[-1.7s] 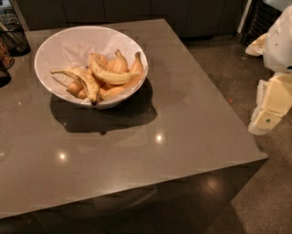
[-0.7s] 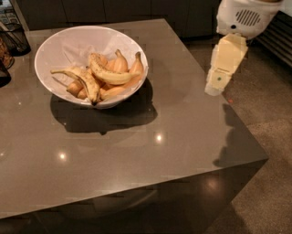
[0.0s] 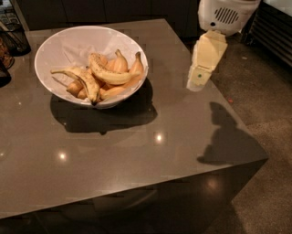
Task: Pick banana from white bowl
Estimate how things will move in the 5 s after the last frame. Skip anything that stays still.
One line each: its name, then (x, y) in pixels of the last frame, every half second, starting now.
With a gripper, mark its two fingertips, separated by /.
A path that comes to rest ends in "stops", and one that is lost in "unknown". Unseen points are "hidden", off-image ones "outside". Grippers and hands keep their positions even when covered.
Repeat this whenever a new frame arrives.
robot gripper: (194, 89)/(203, 25) (173, 86)/(179, 23) (159, 85)/(163, 23) (146, 84)/(148, 24) (135, 85)/(136, 27) (126, 86)/(129, 30) (122, 86)/(125, 33) (120, 85)/(123, 39) (122, 77)/(124, 55) (117, 80)/(119, 58) (114, 82)/(116, 61)

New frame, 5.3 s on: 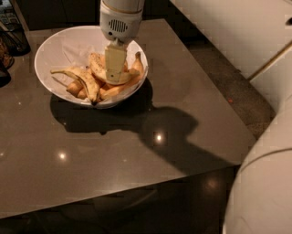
brown-speckled yellow banana: (109, 73) (109, 73) (109, 73) (108, 72) (108, 72) (109, 71) (112, 66) (114, 66) (117, 68) (119, 69) (124, 74)
robot gripper: (112, 83)/(115, 62) (110, 85)/(112, 65) (109, 85)/(111, 68) (109, 83)/(111, 69) (110, 83)/(112, 70) (112, 82)/(114, 69) (117, 75)/(118, 62) (119, 76)/(121, 63) (123, 78)/(125, 64) (127, 80)/(129, 66) (132, 87)/(135, 72)

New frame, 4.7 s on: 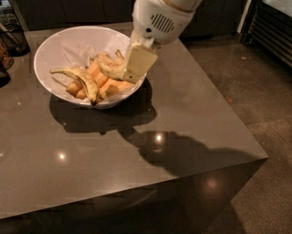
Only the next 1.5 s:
brown-speckled yellow banana: (120, 70) (126, 77) (132, 83) (136, 88)
robot gripper: (128, 81)/(130, 67) (134, 90)/(137, 74) (140, 100)/(144, 82) (144, 106)/(148, 87)

